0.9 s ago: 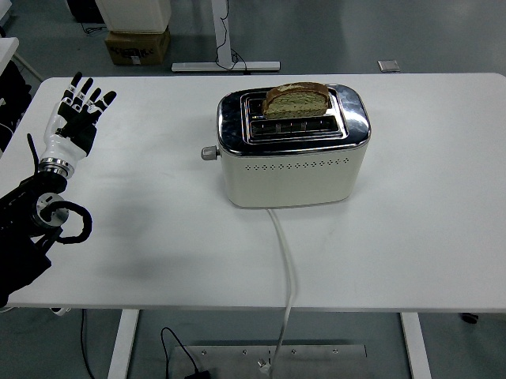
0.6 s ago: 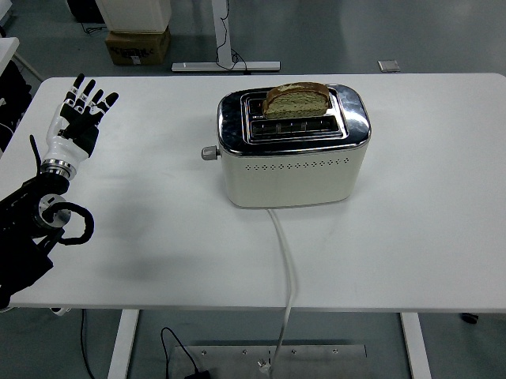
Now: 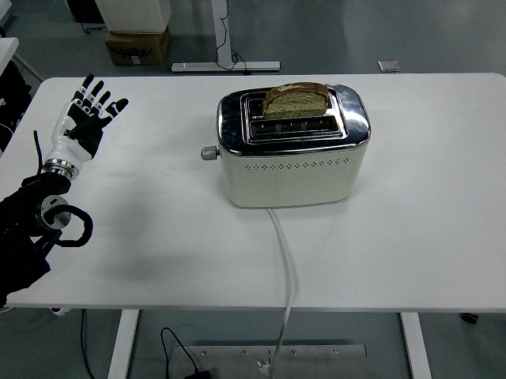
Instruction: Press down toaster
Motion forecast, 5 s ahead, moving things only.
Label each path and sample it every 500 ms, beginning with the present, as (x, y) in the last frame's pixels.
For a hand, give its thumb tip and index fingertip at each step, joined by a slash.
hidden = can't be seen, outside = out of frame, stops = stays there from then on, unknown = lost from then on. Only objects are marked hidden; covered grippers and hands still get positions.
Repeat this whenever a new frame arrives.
five-fingered robot hand: (126, 101)/(92, 75) (114, 95)/(82, 61) (118, 108)/(92, 61) (121, 123)/(100, 68) (128, 132)/(114, 71) (140, 146)/(136, 77) (149, 156)/(156, 81) (155, 182)/(175, 108) (158, 206)/(186, 135) (164, 211)/(192, 143) (174, 217)/(204, 149)

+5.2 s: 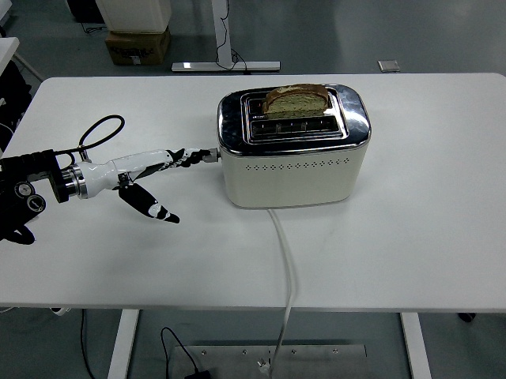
gray toaster lever: (210, 156) (212, 157) (212, 161) (213, 163) (214, 166) (214, 168) (214, 166) (211, 154) stops
five-fingered robot hand: (179, 220)/(210, 152) (181, 221)/(211, 154) (182, 224)/(211, 157) (181, 227)/(210, 160) (181, 229)/(208, 163) (180, 232)/(207, 165) (180, 234)/(206, 168) (175, 236)/(201, 172) (162, 187)/(176, 120) (143, 113)/(133, 45) (120, 77)/(92, 23)

